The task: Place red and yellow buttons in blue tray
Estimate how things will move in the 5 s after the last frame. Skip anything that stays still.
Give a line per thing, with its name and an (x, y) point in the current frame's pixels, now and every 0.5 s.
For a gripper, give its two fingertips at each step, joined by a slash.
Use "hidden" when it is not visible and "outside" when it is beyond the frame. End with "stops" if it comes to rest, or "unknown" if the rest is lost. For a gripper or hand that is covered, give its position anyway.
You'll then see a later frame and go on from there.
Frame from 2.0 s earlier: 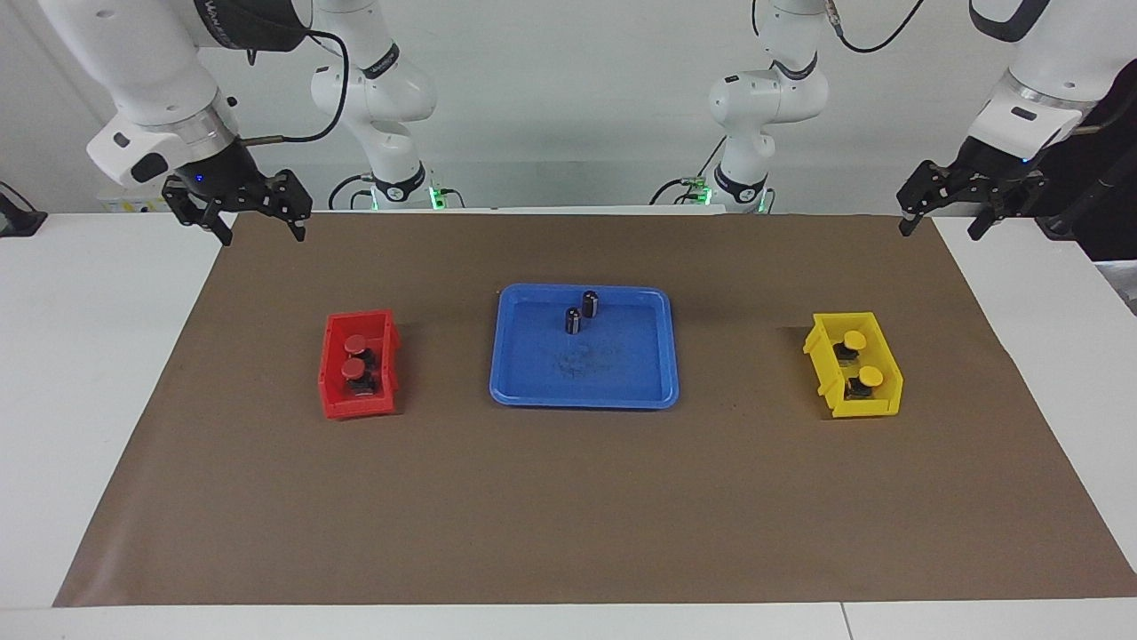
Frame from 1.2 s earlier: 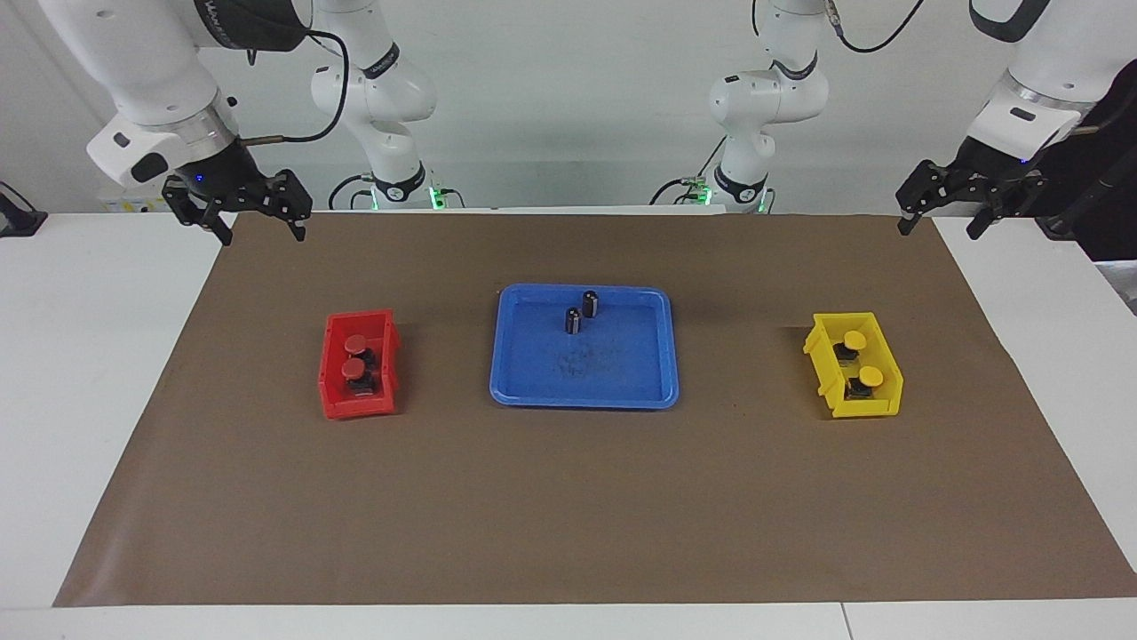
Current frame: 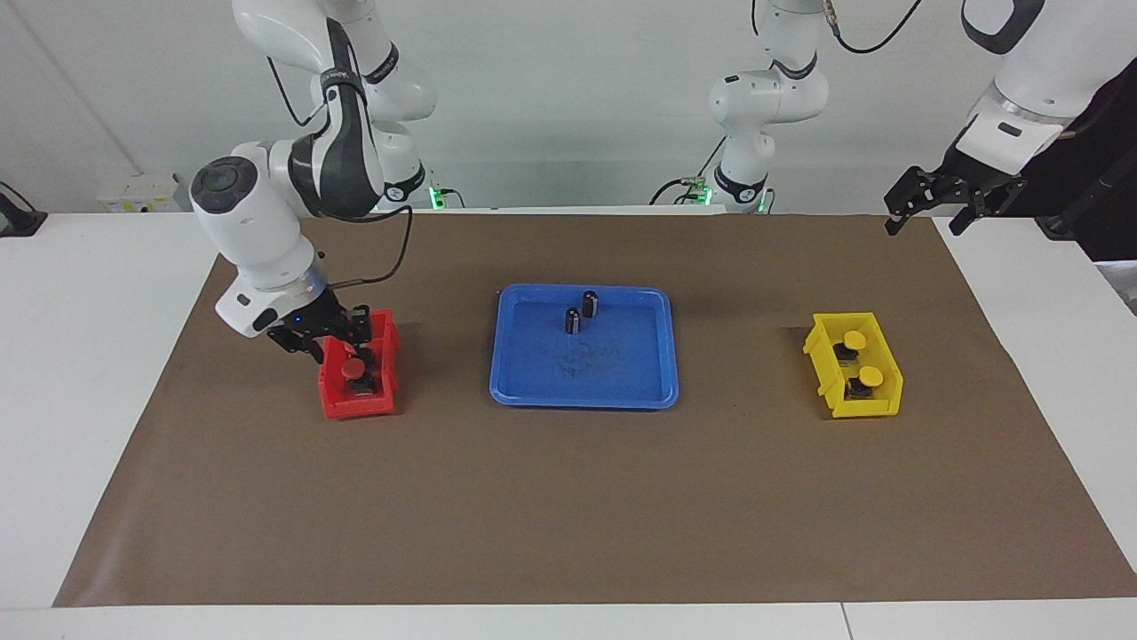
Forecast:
red push button: (359, 377) (359, 377) (359, 377) (356, 375) (404, 364) (509, 358) (565, 360) stops
yellow push button: (863, 382) (863, 382) (863, 382) (863, 382) (863, 382) (863, 382) (863, 382) (863, 382) (875, 373) (902, 352) (740, 349)
robot's left gripper: (895, 230)/(955, 229) (893, 230)/(951, 230) (890, 235)/(948, 234) (900, 239)/(958, 238) (907, 264)/(959, 262) (885, 351)/(921, 349) (870, 377)/(903, 375) (858, 378)/(890, 376) (863, 384)/(884, 383) (907, 348)/(930, 346) (734, 345)/(757, 341)
robot's right gripper: (326, 361)/(364, 356) (335, 364)/(370, 360) (336, 371)/(367, 368) (342, 371)/(364, 368) (349, 348)/(374, 344) (510, 349)/(534, 349) (562, 353)/(583, 354) (550, 353)/(587, 356) (427, 346)/(475, 348) (331, 330)/(377, 327) (331, 346)/(371, 342)

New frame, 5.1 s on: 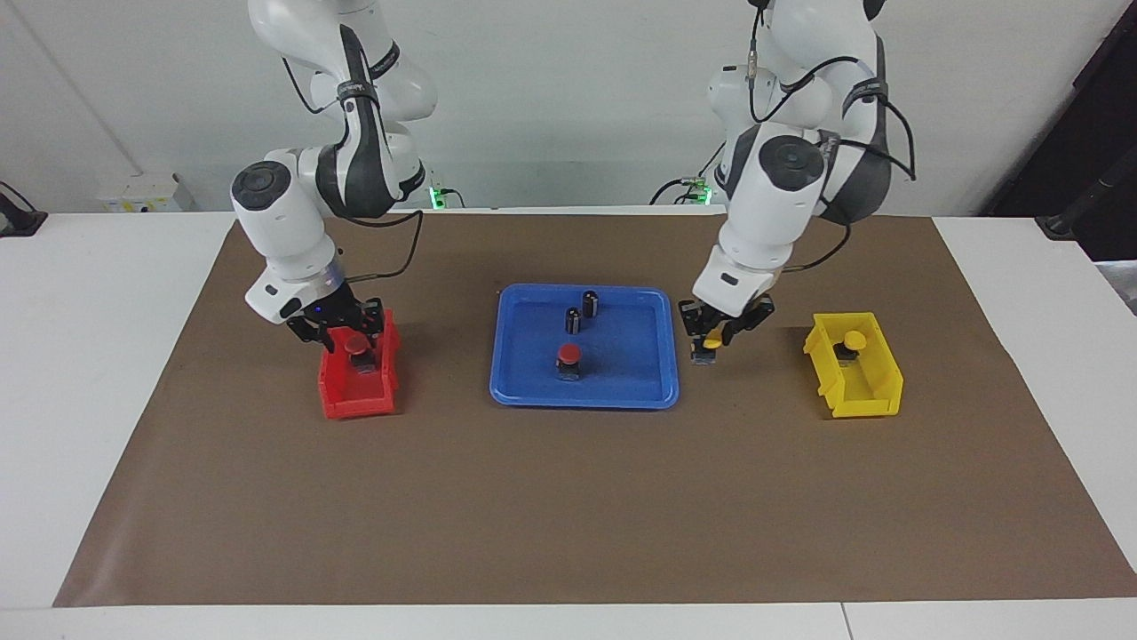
red push button: (361, 354) (361, 354) (361, 354) (345, 331) (452, 347) (508, 363) stops
yellow push button: (707, 348) (639, 344) (618, 360) stops
robot's left gripper: (704, 345)/(727, 343) (629, 340)/(651, 341) (608, 358)/(629, 359) (627, 344)/(672, 344) (809, 351)/(857, 351) (843, 344)/(883, 347) (844, 341)/(880, 343) (844, 342)/(880, 341) (839, 344)/(874, 343) (842, 346)/(872, 346) (848, 348)/(871, 348)
robot's right gripper: (333, 349)/(372, 344) (339, 354)/(372, 350) (350, 353)/(369, 350) (335, 332)/(356, 328) (442, 345)/(463, 344) (504, 363)/(524, 362) (511, 364)/(529, 363) (500, 363)/(533, 362) (380, 324)/(436, 329) (287, 251)/(348, 258) (246, 244)/(308, 250)

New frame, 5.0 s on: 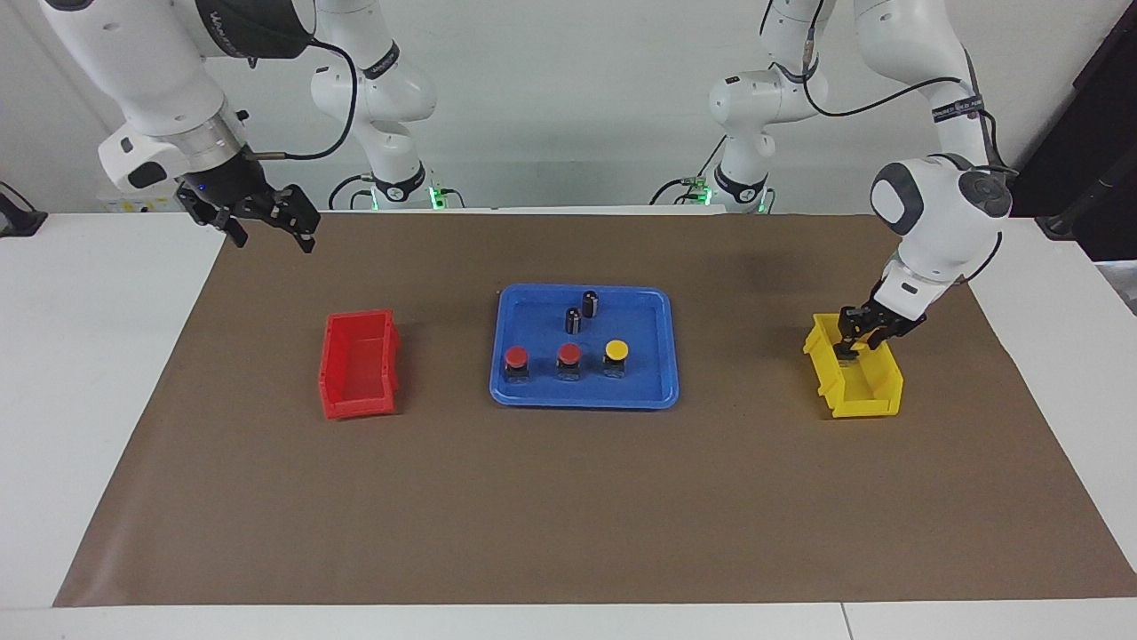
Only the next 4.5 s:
yellow push button: (851, 347) (804, 347) (757, 347) (696, 361) (673, 360) (665, 355) (655, 354) stops
robot's left gripper: (847, 348)/(873, 347) (867, 341)/(888, 340) (799, 328)/(823, 326) (683, 365)/(706, 364) (666, 357)/(688, 358) (659, 353)/(680, 354) (646, 350)/(667, 352) (647, 351)/(668, 352) (639, 343)/(687, 346) (757, 319)/(813, 320)

